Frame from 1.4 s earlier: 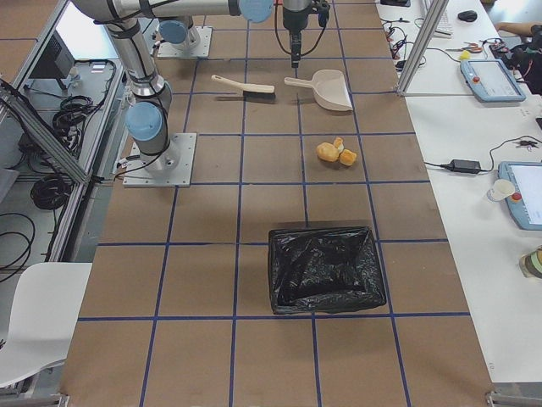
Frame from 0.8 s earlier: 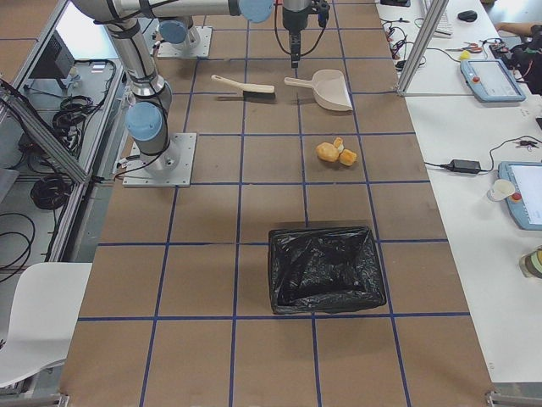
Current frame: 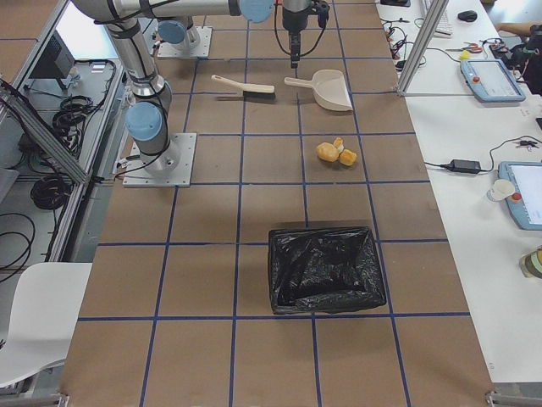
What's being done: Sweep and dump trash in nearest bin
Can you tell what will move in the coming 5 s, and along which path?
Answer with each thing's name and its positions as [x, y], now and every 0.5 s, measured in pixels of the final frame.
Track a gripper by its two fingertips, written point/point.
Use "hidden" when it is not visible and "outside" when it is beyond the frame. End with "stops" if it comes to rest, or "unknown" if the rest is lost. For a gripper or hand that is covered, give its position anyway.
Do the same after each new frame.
robot's left gripper: outside [260, 7]/[259, 19] [248, 26]/[246, 36] [246, 49]/[243, 59] [238, 60]/[236, 70] [232, 69]/[228, 80] [228, 73]/[224, 85] [226, 78]/[221, 89] [226, 81]/[223, 88] [227, 81]/[226, 84] [233, 72]/[231, 75]
robot's right gripper: [293, 50]/[294, 67] [293, 50]/[294, 67] [291, 50]/[292, 67] [290, 51]/[291, 68] [290, 51]/[291, 69] [291, 51]/[291, 69] [290, 51]/[291, 69] [290, 52]/[291, 69] [290, 51]/[291, 69] [291, 52]/[292, 69] [299, 62]/[300, 79]

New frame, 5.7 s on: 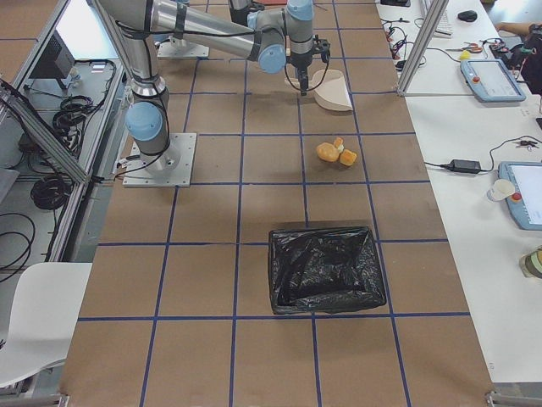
beige hand brush: hidden hidden hidden [294, 31] hidden hidden hidden hidden hidden [329, 124] [326, 129]
beige dustpan: [328, 89] [328, 89] [328, 89] [328, 89] [335, 95] [343, 101] [351, 108] [347, 126] [341, 148] [335, 171] [333, 179]
robot's left gripper: [246, 53]/[245, 56] [260, 34]/[260, 37] [269, 33]/[270, 36] [273, 29]/[273, 32] [273, 29]/[273, 32] [273, 29]/[273, 32] [274, 30]/[274, 33] [277, 43]/[277, 46] [295, 73]/[295, 76] [304, 111]/[305, 115] [299, 126]/[299, 130]
robot's right gripper: [300, 78]/[303, 94] [303, 74]/[306, 90] [295, 72]/[299, 86] [295, 78]/[298, 88] [297, 82]/[298, 87] [309, 83]/[310, 88] [319, 98]/[322, 103] [327, 133]/[333, 139] [340, 187]/[349, 191] [341, 204]/[351, 203] [341, 205]/[351, 204]

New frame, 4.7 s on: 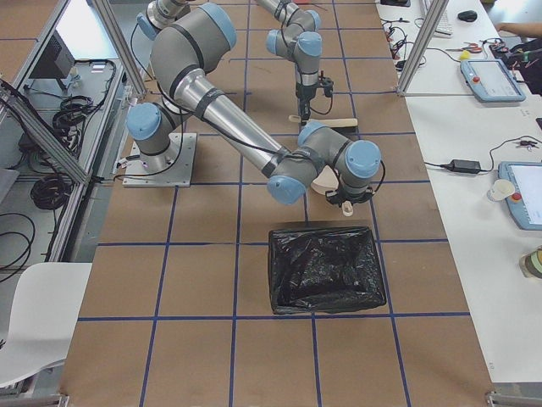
beige hand brush: [329, 124] [325, 132] [321, 140] [317, 145] [313, 149] [311, 148] [309, 145] [322, 135] [329, 132] [329, 133] [327, 137]
robot's left gripper: [303, 118]/[304, 122] [296, 128]/[297, 132] [295, 138]/[295, 143] [295, 142]/[296, 147] [290, 146]/[290, 150] [286, 145]/[285, 150] [284, 142]/[283, 147] [296, 133]/[296, 138] [303, 129]/[304, 133] [304, 131]/[304, 135] [301, 136]/[301, 141]

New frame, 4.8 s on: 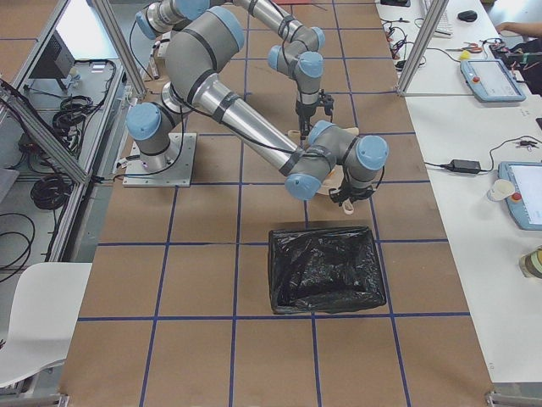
beige hand brush: [329, 134] [324, 141] [320, 147] [321, 139] [321, 131] [320, 112] [314, 80] [294, 76] [274, 72] [254, 68] [249, 74]
beige dustpan: [338, 178] [337, 177] [337, 176] [338, 172] [340, 168] [343, 164] [349, 163] [345, 195] [341, 227] [337, 259] [332, 274]
round orange bun: hidden hidden hidden hidden hidden hidden [322, 148] [317, 179] [313, 209] [308, 240] [303, 250]
pale bread scrap: hidden hidden hidden hidden hidden hidden [339, 152] [336, 182] [333, 212] [330, 243] [320, 257]
orange bread chunk: hidden hidden hidden hidden hidden hidden [355, 150] [348, 189] [340, 228] [332, 267] hidden
robot's left gripper: [302, 134]/[303, 139] [299, 138]/[299, 143] [292, 142]/[292, 147] [292, 141]/[291, 146] [291, 137]/[290, 142] [299, 112]/[299, 117] [289, 76]/[289, 80] [258, 57]/[258, 61] [235, 56]/[235, 60] [230, 62]/[230, 65] [219, 64]/[219, 67]
robot's right gripper: [341, 203]/[349, 203] [340, 203]/[349, 202] [340, 201]/[349, 200] [341, 196]/[350, 195] [342, 194]/[350, 193] [343, 193]/[352, 193] [336, 198]/[346, 199] [322, 211]/[333, 215] [306, 257]/[317, 263] [304, 295]/[316, 300] [305, 318]/[318, 322]

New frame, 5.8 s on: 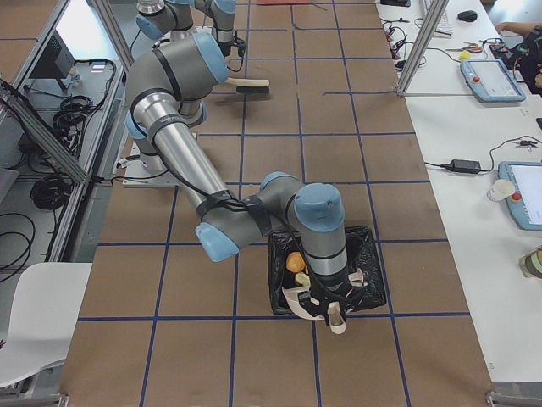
beige dustpan: [324, 297] [321, 246] [317, 195] [324, 169] [335, 152] [346, 136] [351, 111] [353, 89] [344, 83] [339, 84] [335, 84]
robot's left gripper: [218, 79]/[218, 83] [218, 80]/[218, 83] [217, 79]/[216, 83] [216, 80]/[216, 84] [218, 74]/[217, 85] [232, 63]/[230, 74] [260, 37]/[258, 48] [283, 6]/[281, 17] outside/[280, 2] outside outside
robot's right gripper: [327, 325]/[341, 322] [331, 292]/[345, 288] [307, 225]/[321, 224] [296, 188]/[307, 191] [305, 161]/[314, 166] [308, 143]/[315, 150] [318, 114]/[324, 121] [320, 86]/[324, 92] [313, 76]/[315, 81] [306, 73]/[308, 78] [304, 74]/[305, 79]

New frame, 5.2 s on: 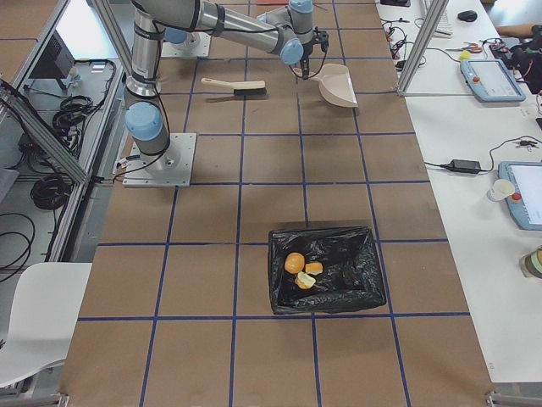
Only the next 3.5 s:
robot's right gripper: [303, 74]/[304, 79] [302, 75]/[303, 80] [301, 78]/[302, 83] [303, 71]/[304, 84] [313, 55]/[313, 71] [312, 48]/[311, 65] [299, 43]/[299, 60] [292, 45]/[291, 62]

